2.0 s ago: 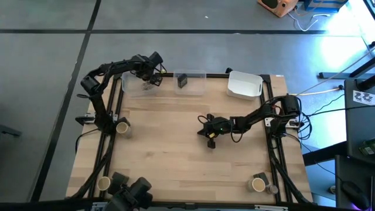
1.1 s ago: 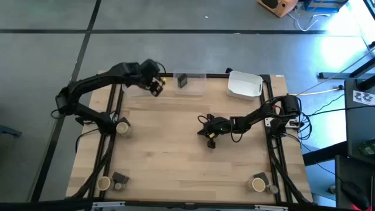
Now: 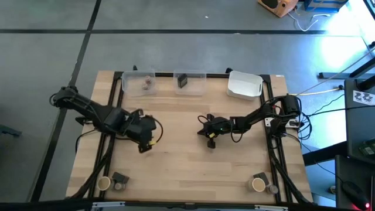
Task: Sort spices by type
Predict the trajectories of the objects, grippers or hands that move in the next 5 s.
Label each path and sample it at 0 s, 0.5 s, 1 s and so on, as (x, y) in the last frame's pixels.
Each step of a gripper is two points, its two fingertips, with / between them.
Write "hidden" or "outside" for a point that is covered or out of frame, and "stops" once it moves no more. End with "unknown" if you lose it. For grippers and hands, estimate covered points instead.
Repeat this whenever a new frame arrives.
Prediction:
robot's left gripper: (151, 127)/(154, 136) (163, 125)/(164, 135) (151, 145)/(150, 157) (133, 160)/(132, 173) (126, 169)/(125, 181) (124, 172)/(121, 185) (122, 171)/(120, 181) (126, 171)/(126, 176) (145, 156)/(146, 160) (169, 123)/(170, 128) (186, 89)/(189, 93)

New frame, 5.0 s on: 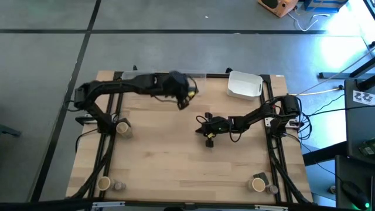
robot's left gripper: (186, 89)/(189, 93) (187, 75)/(189, 79) (185, 80)/(187, 83) (185, 83)/(187, 87) (184, 80)/(188, 87) (184, 78)/(188, 86) (164, 82)/(169, 91) (144, 97)/(151, 106) (134, 102)/(142, 109) (125, 107)/(133, 112) (123, 112)/(131, 116)

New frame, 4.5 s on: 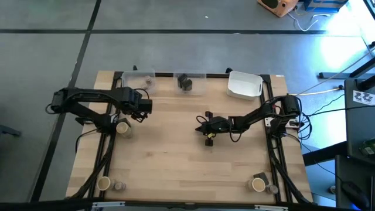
black spice box: (123, 123) (124, 123) (124, 123) (125, 123) (125, 124) (126, 124) (127, 124) (135, 124) hidden hidden hidden
robot's left gripper: (125, 107)/(133, 112) (123, 112)/(131, 116) (122, 119)/(130, 122) (128, 119)/(136, 122) (137, 118)/(143, 121) (126, 120)/(133, 123) (127, 123)/(134, 126) (135, 123)/(142, 126) (147, 117)/(150, 123) (145, 118)/(143, 126) (147, 120)/(146, 125)

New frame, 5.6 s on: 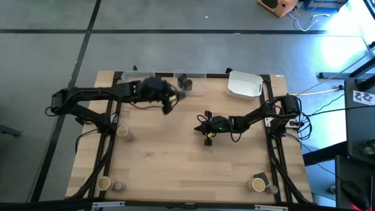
black spice box: (179, 96) (195, 79) (195, 84) stops
robot's left gripper: (175, 92)/(177, 97) (190, 76)/(192, 80) (194, 77)/(197, 80) (194, 81)/(197, 84) (192, 78)/(196, 84) (178, 90)/(181, 97) (161, 108)/(164, 116) (145, 120)/(149, 129) (139, 119)/(145, 129) (124, 122)/(133, 134) (123, 125)/(132, 137)

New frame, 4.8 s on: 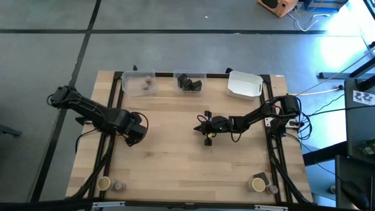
brown paper cup: (124, 134) hidden hidden hidden (141, 132) (159, 128) (175, 121) (193, 121) (196, 124) stops
robot's left gripper: (122, 123)/(131, 136) (118, 123)/(128, 135) (117, 130)/(126, 142) (123, 135)/(129, 143) (131, 131)/(137, 139) (151, 126)/(156, 133) (166, 117)/(170, 124) (185, 118)/(188, 126) (193, 120)/(194, 129) (198, 119)/(199, 128) (195, 120)/(196, 128)
robot's right gripper: (194, 129)/(194, 129) (194, 129)/(194, 129) (194, 129)/(194, 129) (194, 129)/(194, 129) (203, 127)/(203, 127) (215, 123)/(215, 123) (214, 118)/(214, 118) (207, 119)/(207, 119) (205, 124)/(206, 124) stops

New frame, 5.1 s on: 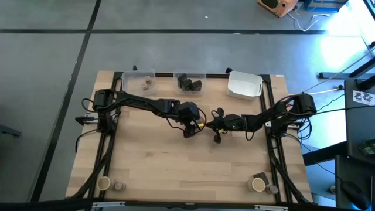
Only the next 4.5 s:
robot's left gripper: (195, 120)/(196, 128) (195, 120)/(196, 128) (194, 121)/(195, 129) (193, 121)/(195, 129) (193, 119)/(195, 126) (195, 116)/(198, 126) (191, 117)/(194, 127) (181, 118)/(183, 130) (174, 124)/(176, 135) (176, 125)/(178, 135)
robot's right gripper: (204, 124)/(204, 124) (203, 123)/(204, 123) (202, 122)/(202, 122) (202, 122)/(202, 122) (202, 122)/(202, 121) (199, 122)/(199, 121) (201, 122)/(201, 121) (203, 119)/(203, 118) (193, 124)/(195, 112) (191, 127)/(194, 113)

